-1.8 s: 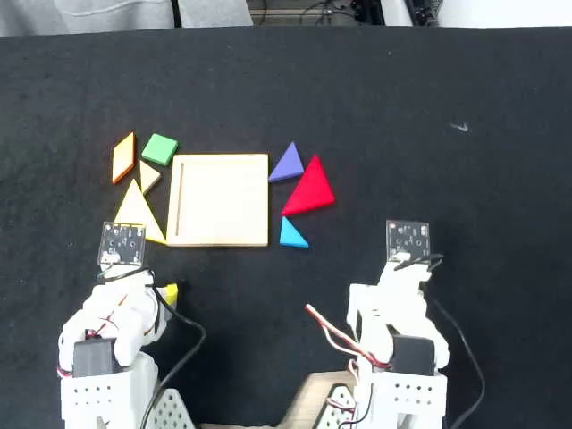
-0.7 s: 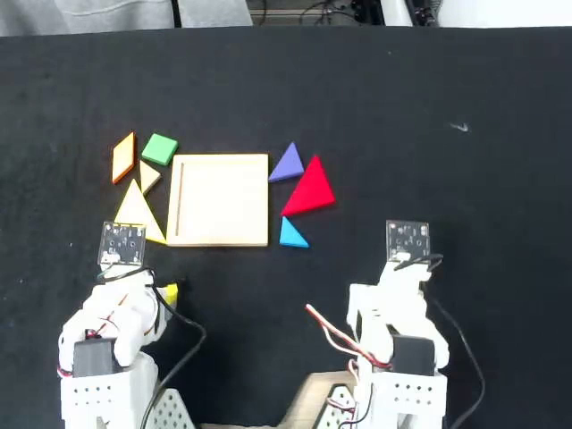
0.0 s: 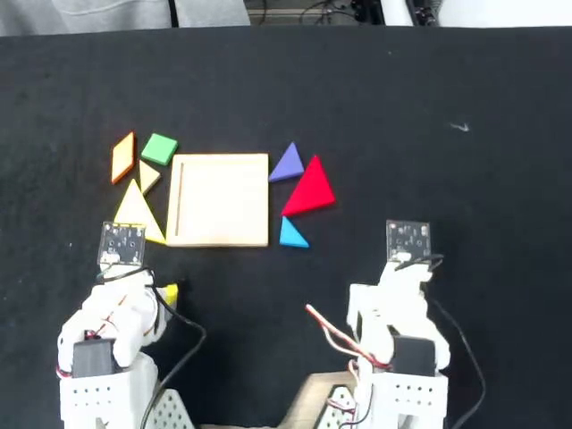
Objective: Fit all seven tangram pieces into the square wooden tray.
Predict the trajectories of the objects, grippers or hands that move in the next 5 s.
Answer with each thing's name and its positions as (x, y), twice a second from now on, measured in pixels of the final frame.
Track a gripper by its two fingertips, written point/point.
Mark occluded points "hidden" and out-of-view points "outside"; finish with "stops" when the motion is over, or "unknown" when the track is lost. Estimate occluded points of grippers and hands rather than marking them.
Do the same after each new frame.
large yellow triangle: (139, 217) (139, 217) (139, 217) (139, 217) (139, 217) (139, 217) (136, 219) (147, 217) (158, 216) (164, 215) (162, 214)
left gripper: (161, 293)/(173, 290) (161, 293)/(173, 290) (132, 262)/(160, 253) (103, 231)/(147, 217) (79, 213)/(139, 196) (88, 232)/(148, 206) (101, 230)/(155, 206) (118, 217)/(162, 199) (135, 205)/(170, 193) (153, 202)/(173, 196) (154, 201)/(169, 198)
right gripper: (366, 290)/(378, 290) (365, 290)/(376, 290) (360, 272)/(372, 271) (356, 253)/(367, 251) (352, 239)/(364, 235) stops

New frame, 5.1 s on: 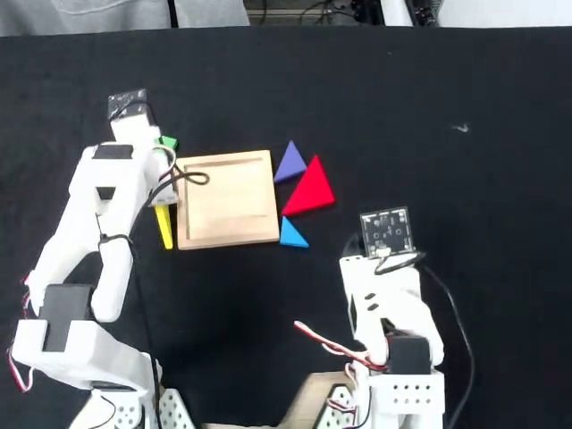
large yellow triangle: (162, 214) (179, 209) (187, 204) (188, 203) (200, 199) (207, 197) (201, 199) (193, 201) stops
left gripper: (153, 201)/(168, 198) (171, 194)/(185, 192) (179, 189)/(195, 187) (178, 189)/(204, 186) (190, 183)/(227, 179) (214, 183)/(244, 183) (218, 186)/(237, 189) (200, 193)/(216, 195) (162, 227)/(176, 225) (124, 261)/(136, 256) (124, 270)/(135, 265)
right gripper: (351, 241)/(363, 238) (351, 241)/(363, 238) (351, 241)/(363, 238) (351, 241)/(363, 238) (351, 241)/(363, 238) (351, 241)/(363, 238) (351, 241)/(363, 238) (350, 240)/(362, 236) (345, 231)/(358, 226) (339, 222)/(354, 216) (312, 210)/(335, 198)

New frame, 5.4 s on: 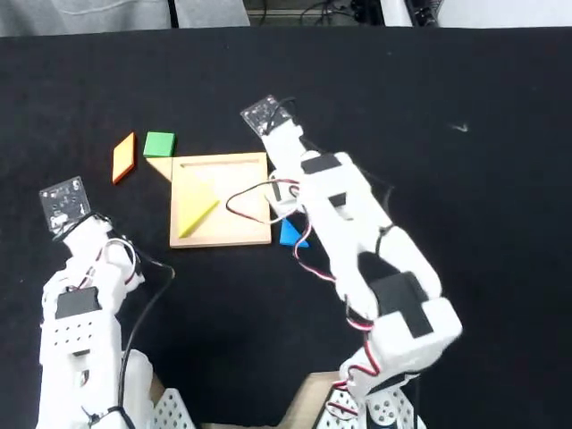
large red triangle: hidden hidden (318, 190) (318, 190) (317, 190) (314, 190) (307, 201) (305, 209) (311, 204) (275, 204) (239, 212)
left gripper: (131, 273)/(142, 267) (132, 273)/(143, 267) (133, 273)/(144, 266) (133, 273)/(144, 266) (133, 273)/(144, 266) (133, 273)/(144, 266) (133, 273)/(144, 266) (133, 273)/(144, 266) (133, 273)/(144, 266) (110, 289)/(121, 282) (87, 302)/(98, 295)
right gripper: (287, 200)/(316, 183) (305, 202)/(334, 184) (324, 198)/(355, 182) (306, 189)/(346, 185) (304, 186)/(341, 181) (301, 183)/(335, 178) (296, 192)/(321, 185) (295, 195)/(313, 189) (295, 189)/(311, 181) (271, 201)/(278, 188) (244, 218)/(245, 203)

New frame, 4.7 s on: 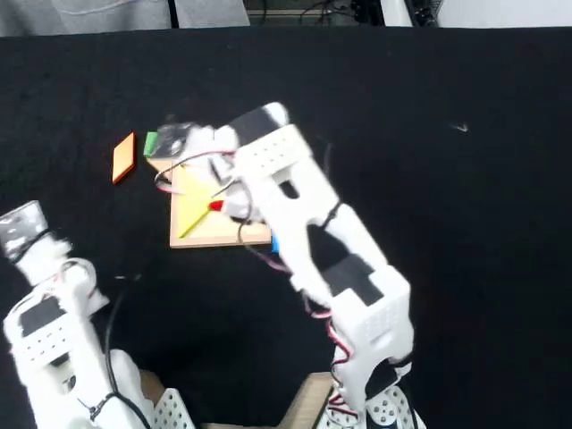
large red triangle: (249, 206) (231, 216) (222, 224) (220, 225) (220, 221) (220, 218) (220, 222) (223, 225) stops
left gripper: (95, 299)/(105, 292) (82, 303)/(93, 296) (77, 305)/(88, 298) (78, 304)/(89, 297) stops
right gripper: (254, 212)/(256, 197) (237, 222)/(238, 207) (226, 230)/(228, 214) (223, 232)/(225, 210) (230, 216)/(233, 193) (221, 203)/(231, 185) (217, 207)/(229, 191) (220, 210)/(232, 193) (214, 204)/(226, 187) (219, 200)/(231, 184) (228, 198)/(240, 181)

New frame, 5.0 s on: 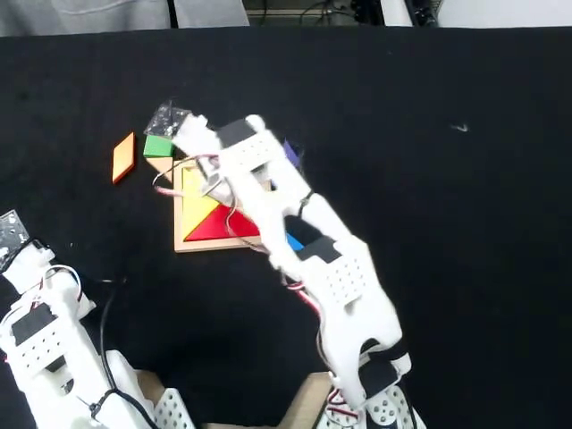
orange parallelogram: (123, 158) (123, 158) (123, 158) (123, 158) hidden (123, 158) (123, 158) (120, 155) (137, 156) (146, 154) (140, 156)
green square: (159, 145) (159, 145) (159, 145) (159, 145) (159, 145) (159, 145) (159, 145) (159, 145) (165, 143) (174, 139) (174, 139)
left gripper: (81, 302)/(92, 295) (83, 303)/(94, 296) (88, 284)/(102, 276) (108, 212)/(131, 202) (106, 162)/(142, 153) (82, 151)/(128, 138) (94, 163)/(132, 151) (107, 161)/(137, 155) (124, 157)/(151, 150) (124, 146)/(151, 142) (110, 149)/(142, 142)
right gripper: (228, 198)/(240, 181) (308, 158)/(327, 147) (330, 192)/(352, 182) (320, 225)/(341, 215) (316, 239)/(337, 229) stops

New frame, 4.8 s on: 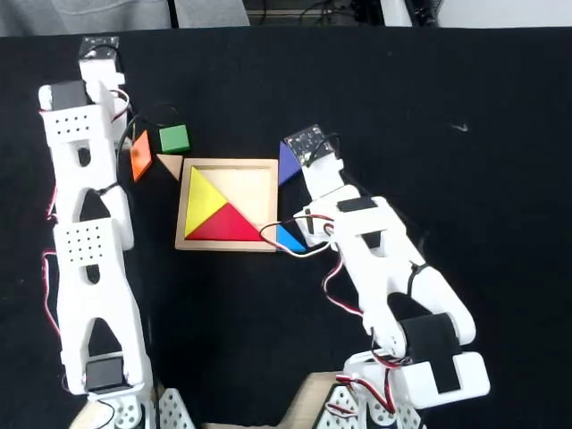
orange parallelogram: (140, 156) (140, 156) (120, 156) (109, 157) (125, 183) (151, 227) (154, 247) (156, 259) (153, 261) (151, 253) (162, 249)
left gripper: (105, 145)/(130, 143) (118, 156)/(158, 140) (103, 157)/(135, 145) (95, 154)/(124, 145) (95, 150)/(131, 140) (97, 169)/(142, 159) (103, 220)/(155, 205) (109, 252)/(162, 235) (125, 267)/(165, 248) (139, 261)/(168, 247) (133, 248)/(176, 231)

